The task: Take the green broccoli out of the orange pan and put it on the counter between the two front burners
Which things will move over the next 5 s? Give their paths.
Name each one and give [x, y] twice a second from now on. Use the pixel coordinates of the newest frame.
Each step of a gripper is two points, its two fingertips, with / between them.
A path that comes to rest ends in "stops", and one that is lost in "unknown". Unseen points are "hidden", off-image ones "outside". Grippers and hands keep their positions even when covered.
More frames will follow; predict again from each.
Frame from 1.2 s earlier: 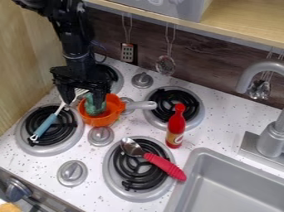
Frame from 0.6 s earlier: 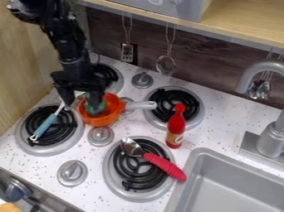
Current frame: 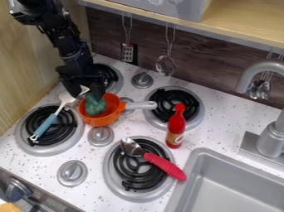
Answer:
green toy broccoli: [95, 104] [95, 104] [96, 104] [97, 103] [97, 101] [95, 103] [91, 122] [91, 141] [91, 148] [90, 147] [88, 147]
black robot gripper: [75, 96]/[99, 100] [82, 98]/[103, 100] [85, 101]/[100, 103] [87, 104]/[98, 105] [87, 102]/[97, 104] [84, 104]/[96, 105] [81, 123]/[94, 124] [81, 141]/[95, 143] [80, 147]/[98, 148] [76, 142]/[101, 141] [71, 136]/[104, 135]

